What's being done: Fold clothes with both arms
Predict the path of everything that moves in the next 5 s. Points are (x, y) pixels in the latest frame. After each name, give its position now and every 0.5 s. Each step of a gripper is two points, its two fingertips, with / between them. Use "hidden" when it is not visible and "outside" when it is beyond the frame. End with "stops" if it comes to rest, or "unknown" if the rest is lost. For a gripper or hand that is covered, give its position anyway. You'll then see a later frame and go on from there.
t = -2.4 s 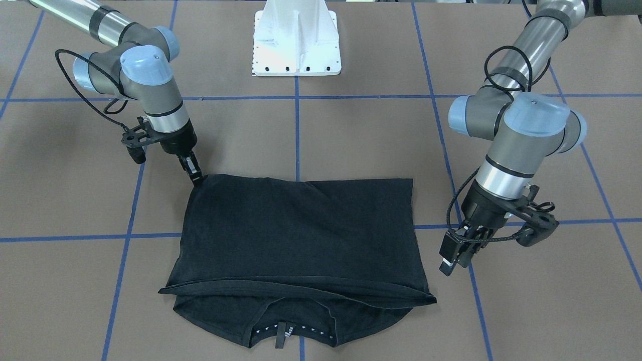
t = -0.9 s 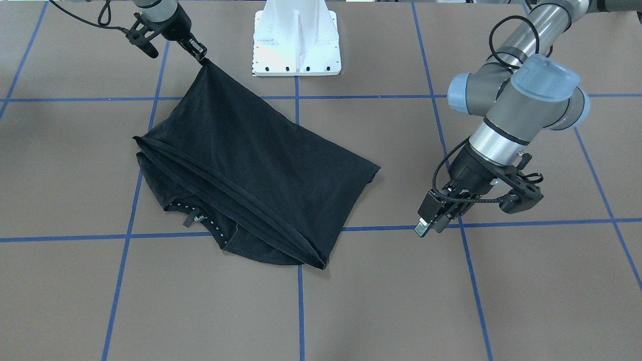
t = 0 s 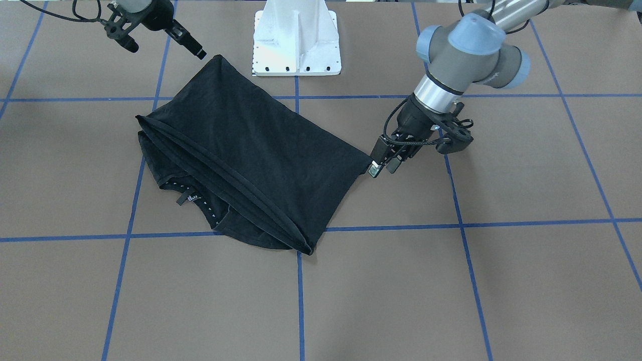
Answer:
black T-shirt: (248, 157) (248, 157) (248, 157) (248, 157) (248, 157) (248, 157) (259, 181) (272, 208) (278, 224) (279, 229) (279, 229)
robot's left gripper: (391, 173)/(374, 177) (378, 156)/(362, 162) (377, 153)/(362, 160) (375, 156)/(360, 162) (372, 158)/(362, 163) (367, 161)/(367, 161) (373, 203)/(373, 203) (371, 276)/(370, 276) (350, 315)/(350, 315) (364, 328)/(350, 330) (405, 272)/(371, 274)
robot's right gripper: (206, 54)/(187, 38) (196, 88)/(178, 70) (194, 95)/(177, 77) (195, 96)/(177, 78) (195, 98)/(178, 79) (197, 98)/(180, 80) (200, 97)/(182, 79) (200, 97)/(182, 80) (202, 101)/(185, 83) (207, 111)/(190, 94) (234, 135)/(213, 120)

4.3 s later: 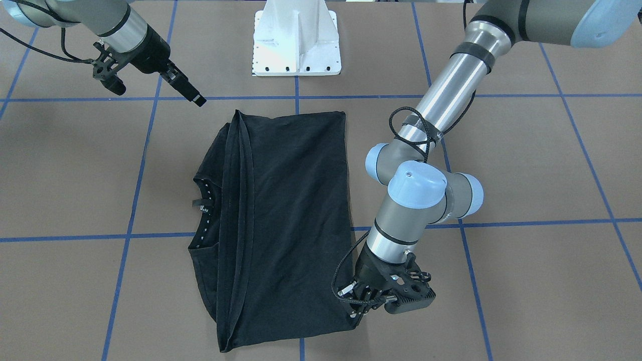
black T-shirt: (279, 229) (279, 229) (279, 230) (279, 230) (279, 230) (279, 230) (279, 230) (279, 230) (277, 224) (273, 216) (271, 211)
robot's left gripper: (353, 325)/(352, 325) (386, 307)/(358, 310) (423, 238)/(390, 237) (437, 213)/(405, 211) (444, 210)/(414, 210) (445, 210)/(415, 211) (444, 209)/(415, 211) (443, 209)/(414, 210) stops
robot's right gripper: (203, 105)/(186, 87) (221, 124)/(203, 107) (245, 134)/(218, 124) (253, 120)/(224, 123) (258, 123)/(240, 128) (252, 127)/(240, 131) (251, 128)/(240, 131) (248, 129)/(242, 131) (243, 130)/(243, 130) (229, 107)/(229, 107) (232, 105)/(223, 104)

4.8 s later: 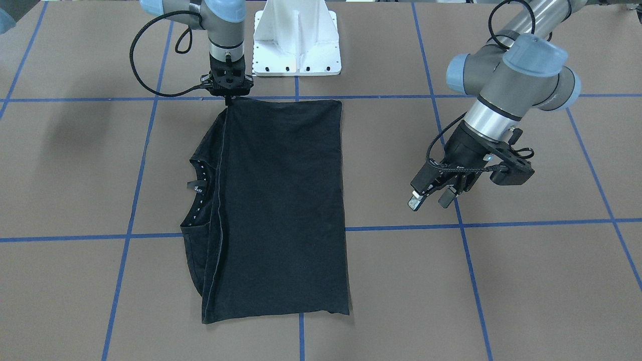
robot's left gripper: (440, 206)/(412, 209) (439, 206)/(411, 207) (438, 204)/(410, 206) (438, 204)/(409, 205) (437, 204)/(408, 205) (437, 203)/(408, 204) (437, 203)/(409, 204) (437, 203)/(409, 204) (438, 202)/(409, 203) (437, 202)/(409, 203) (431, 194)/(405, 196)
robot's right gripper: (231, 104)/(224, 104) (238, 104)/(220, 102) (243, 110)/(223, 100) (240, 123)/(230, 110) (235, 126)/(224, 111) (234, 124)/(223, 109) (234, 124)/(223, 109) (232, 124)/(223, 110) (229, 120)/(227, 117) (227, 116)/(227, 116) (223, 112)/(223, 111)

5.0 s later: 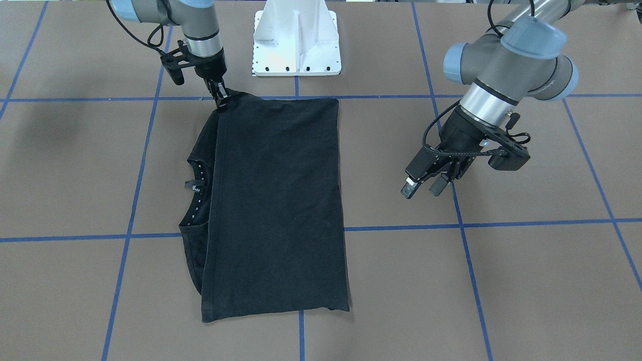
black T-shirt: (270, 208) (269, 206) (267, 204) (267, 203) (267, 203) (267, 203) (267, 203) (266, 201) (265, 197) (264, 190) (263, 182)
robot's left gripper: (432, 196)/(406, 197) (398, 159)/(374, 159) (359, 120)/(341, 122) (350, 103)/(333, 107) (341, 96)/(325, 101) (334, 98)/(321, 102) (330, 101)/(323, 103) (325, 100)/(325, 100) (321, 80)/(320, 80) (320, 65)/(320, 65) (329, 101)/(329, 101)
robot's right gripper: (223, 112)/(223, 112) (221, 109)/(220, 109) (218, 108)/(218, 108) (217, 108)/(217, 107) (218, 107)/(218, 106) (218, 106)/(218, 106) (218, 106)/(218, 106) (218, 106)/(218, 105) (214, 96)/(213, 95) (205, 85)/(204, 85) (196, 118)/(196, 118)

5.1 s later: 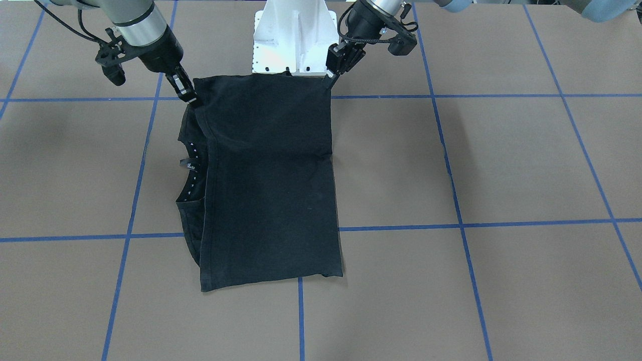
black T-shirt: (263, 180) (263, 194) (262, 208) (262, 222) stops
robot's left gripper: (332, 110)/(332, 110) (337, 140)/(336, 140) (331, 169)/(331, 170) (331, 208)/(331, 209) (364, 257)/(351, 267) (387, 269)/(361, 288) (404, 260)/(377, 276) (447, 248)/(419, 260) (456, 241)/(430, 252) (460, 237)/(434, 248) (460, 237)/(435, 247)
robot's right gripper: (194, 127)/(194, 127) (187, 165)/(187, 164) (188, 184)/(188, 183) (192, 208)/(192, 207) (201, 271)/(194, 256) (191, 298)/(172, 263) (242, 240)/(223, 219) (276, 202)/(275, 202) (289, 230)/(289, 230) (283, 295)/(283, 295) (269, 297)/(269, 297)

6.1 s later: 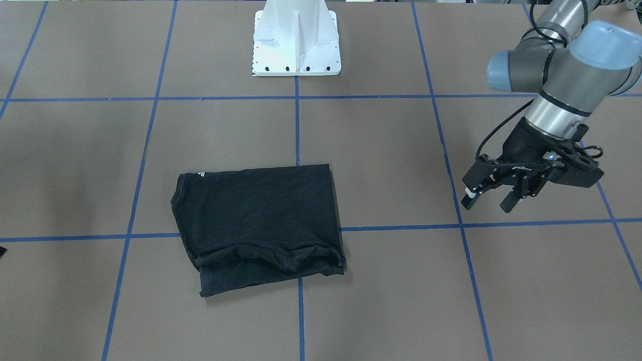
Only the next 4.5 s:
robot's left gripper: (518, 207)/(480, 201) (615, 193)/(568, 179) outside/(630, 154) outside/(633, 141) outside/(630, 139) outside/(628, 137) outside/(627, 136) outside/(626, 136) outside/(624, 137) outside/(615, 138)

